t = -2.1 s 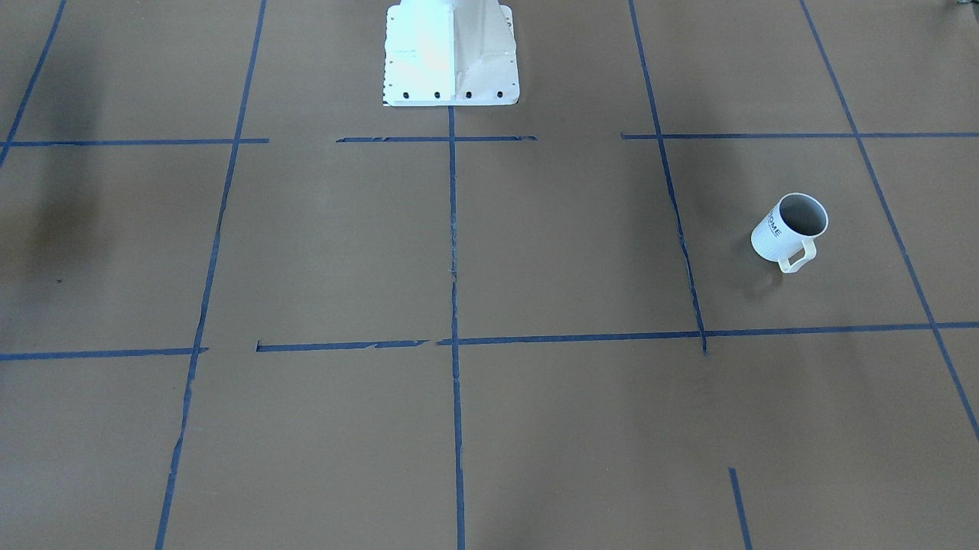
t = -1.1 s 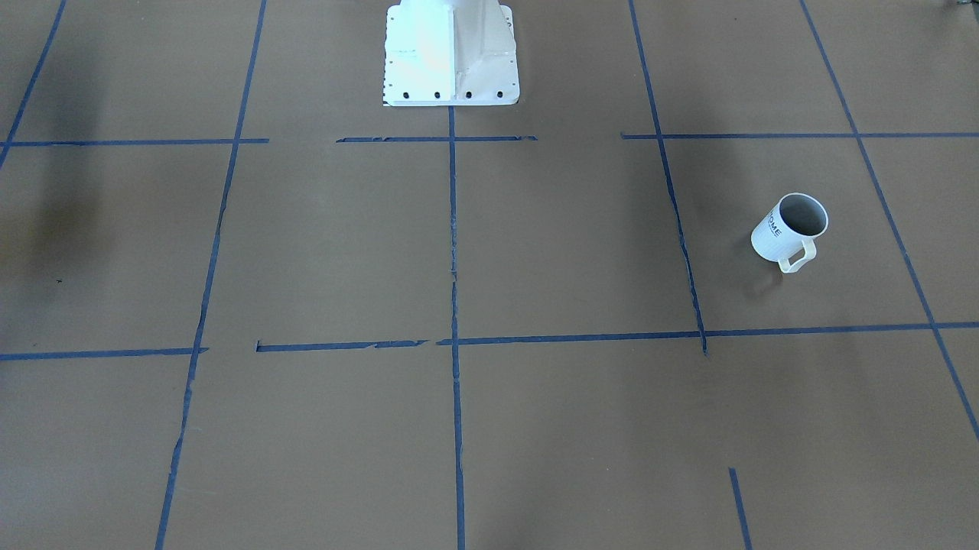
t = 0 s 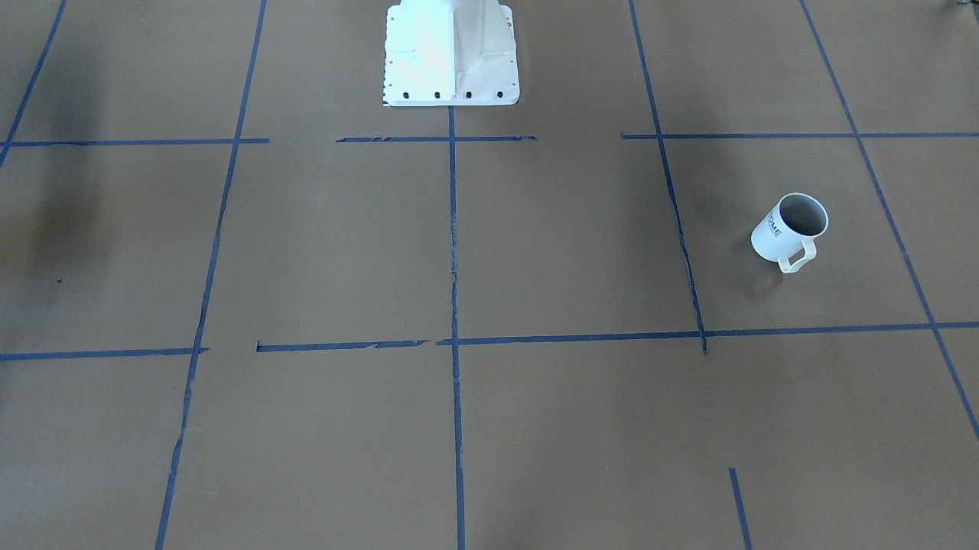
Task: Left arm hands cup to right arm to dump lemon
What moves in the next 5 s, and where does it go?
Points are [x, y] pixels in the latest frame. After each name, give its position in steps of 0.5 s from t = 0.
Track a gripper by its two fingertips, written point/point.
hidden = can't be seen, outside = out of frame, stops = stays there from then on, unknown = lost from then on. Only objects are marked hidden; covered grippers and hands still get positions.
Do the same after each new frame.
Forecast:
white mug: [789, 231] [789, 231] [789, 231] [789, 231] [785, 231] [782, 232] [732, 228] [647, 221] [563, 214] [502, 227] [461, 224]
robot's left gripper: outside [956, 173]/[900, 172] [889, 190]/[837, 190] [857, 205]/[808, 206] [841, 227]/[799, 228] [815, 228]/[811, 229] [774, 232]/[771, 231] [656, 220]/[653, 220] [587, 215]/[584, 214] [534, 224]/[530, 224] [497, 218]/[493, 219]
robot's right gripper: outside outside outside outside outside outside outside [16, 166]/outside [94, 185]/[22, 211] [236, 188]/[169, 213] [359, 152]/[296, 179]

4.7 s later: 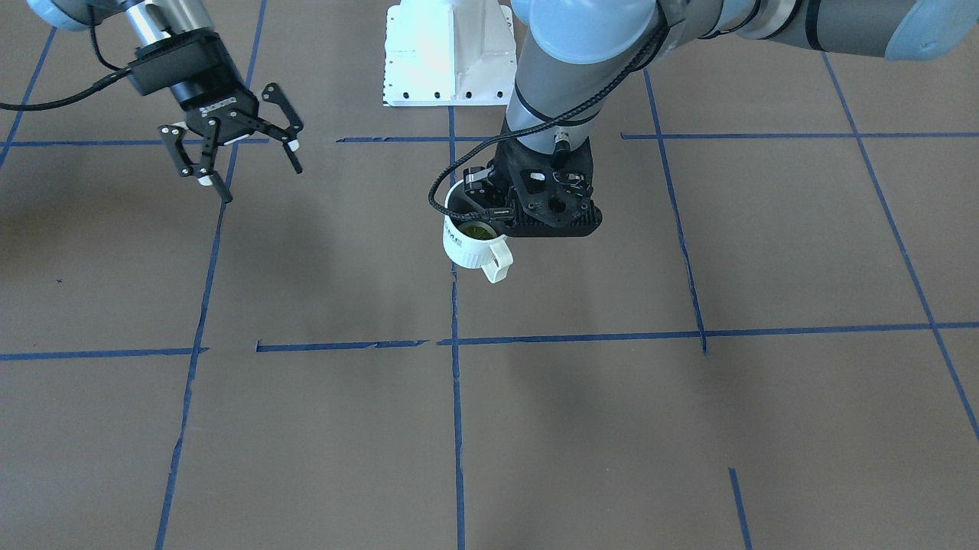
white mug: [476, 232] [451, 218] [431, 204] [425, 191] [418, 178] [420, 162] [427, 143] [423, 132] [420, 128] [417, 124] [414, 121]
yellow lemon: [477, 235] [451, 221] [431, 207] [425, 194] [419, 180] [421, 165] [429, 148] [425, 137] hidden hidden hidden
robot's left gripper: [515, 226]/[512, 226] [487, 212]/[484, 212] [461, 189]/[458, 190] [454, 180]/[451, 180] [451, 171]/[447, 171] [452, 158]/[448, 159] [464, 141]/[461, 142] [458, 131]/[455, 131] [453, 121]/[450, 121] [453, 119]/[449, 119] [464, 116]/[436, 117]
robot's right gripper: [290, 176]/[225, 203] [393, 145]/[330, 170] [419, 155]/[354, 170] [422, 153]/[358, 166] [436, 136]/[374, 151] [443, 122]/[385, 139] [444, 118]/[384, 136] [444, 118]/[384, 137] [444, 123]/[385, 141] [441, 133]/[387, 148] [441, 131]/[388, 147]

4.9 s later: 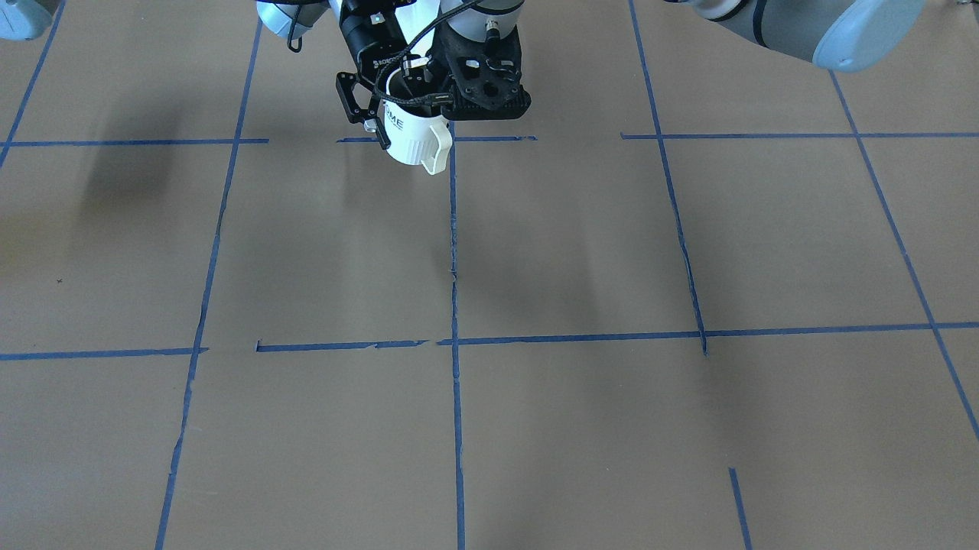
white mug: [415, 121] [412, 123] [392, 133] [326, 156] [232, 167] [138, 178] [70, 186] hidden hidden hidden hidden
robot's left gripper: [463, 118]/[438, 118] [484, 99]/[422, 97] [514, 92]/[445, 90] [574, 110]/[508, 113] [633, 136]/[569, 142] [696, 158]/[629, 161] [747, 170]/[679, 171] [755, 170]/[686, 170] stops
robot's right gripper: [441, 132]/[388, 148] [438, 136]/[385, 151] [414, 154]/[359, 167] [362, 172]/[304, 185] [261, 176]/[205, 190] [158, 193]/[108, 204] [67, 211]/[26, 223] outside outside outside outside

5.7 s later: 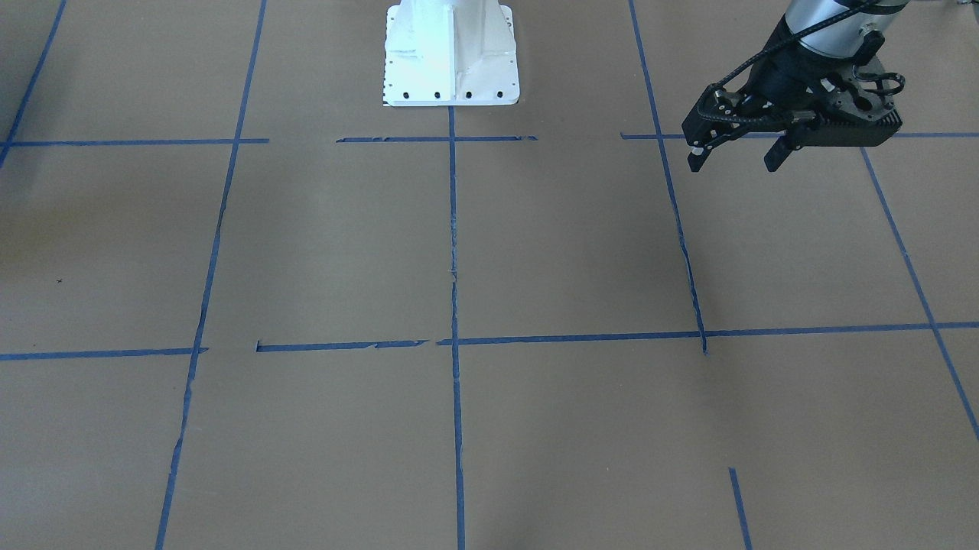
robot's left gripper: [766, 167]/[696, 168] [772, 167]/[700, 168] [781, 169]/[709, 173] [786, 164]/[712, 169] [793, 158]/[717, 163] [797, 157]/[720, 164] [799, 157]/[721, 164] [800, 154]/[722, 161] [799, 151]/[721, 158] [796, 152]/[719, 158] [783, 151]/[707, 157]
robot's right gripper: outside outside outside outside outside outside outside outside outside outside [32, 278]/[13, 290]

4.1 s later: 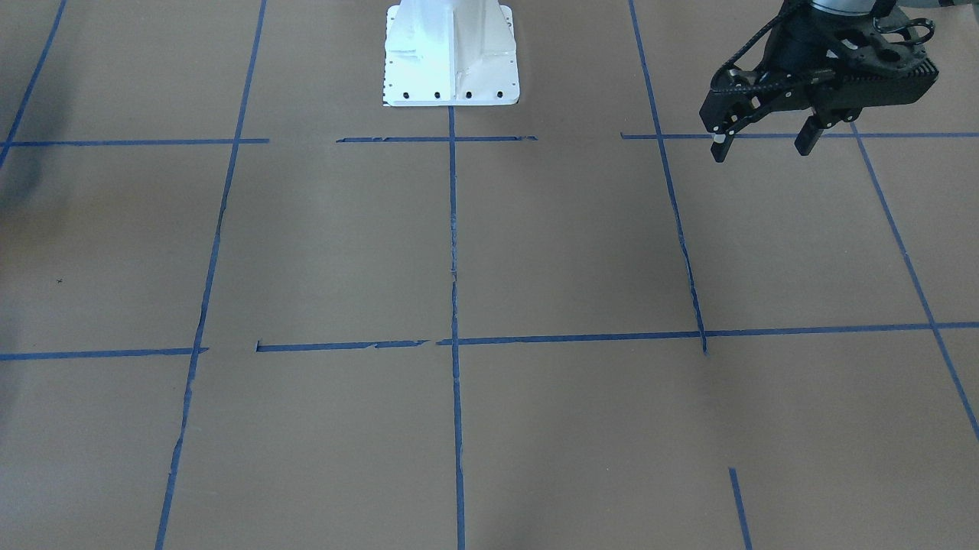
white mug: hidden hidden hidden [144, 275] [341, 209] [387, 203] [421, 199] [427, 199] [434, 199] stops
robot's left gripper: [798, 151]/[720, 158] [794, 151]/[717, 158] [772, 152]/[696, 157] [703, 164]/[630, 168] [604, 190]/[531, 195] [531, 182]/[464, 191] [498, 172]/[437, 181] [491, 175]/[438, 183] [486, 175]/[439, 183] [479, 181]/[452, 186] [469, 185]/[466, 185]
robot's right gripper: outside outside [67, 285]/[39, 297] [215, 281]/[167, 290] [369, 226]/[316, 233] [428, 213]/[376, 218] [453, 210]/[401, 215] [459, 210]/[406, 216] stops

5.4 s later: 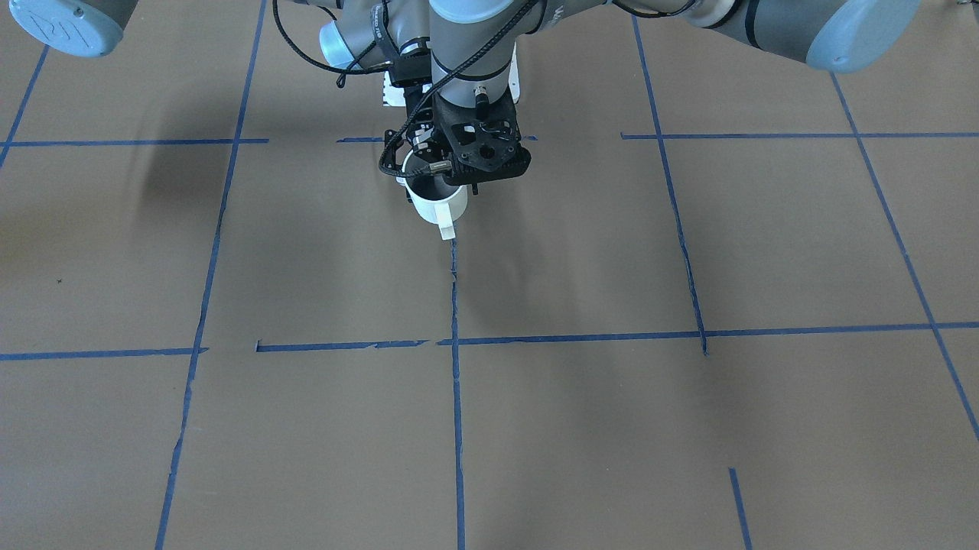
white mug: [438, 189] [435, 187] [506, 194] [589, 204] [651, 212] [698, 220] [745, 228] [757, 237] stops
robot's left gripper: [468, 181]/[465, 181] [467, 177]/[464, 177] [512, 182]/[509, 182] [670, 201]/[667, 201] [798, 222]/[794, 222] [812, 230]/[809, 229] [798, 226]/[795, 226] [797, 243]/[791, 241] [816, 233]/[769, 222] [892, 193]/[829, 179] outside
robot's right gripper: [470, 197]/[414, 204] [462, 197]/[404, 204] [452, 198]/[396, 204] [408, 198]/[349, 206] [332, 224]/[269, 232] [238, 238]/[169, 249] [112, 212]/[41, 229] [50, 189]/outside [33, 179]/outside outside outside

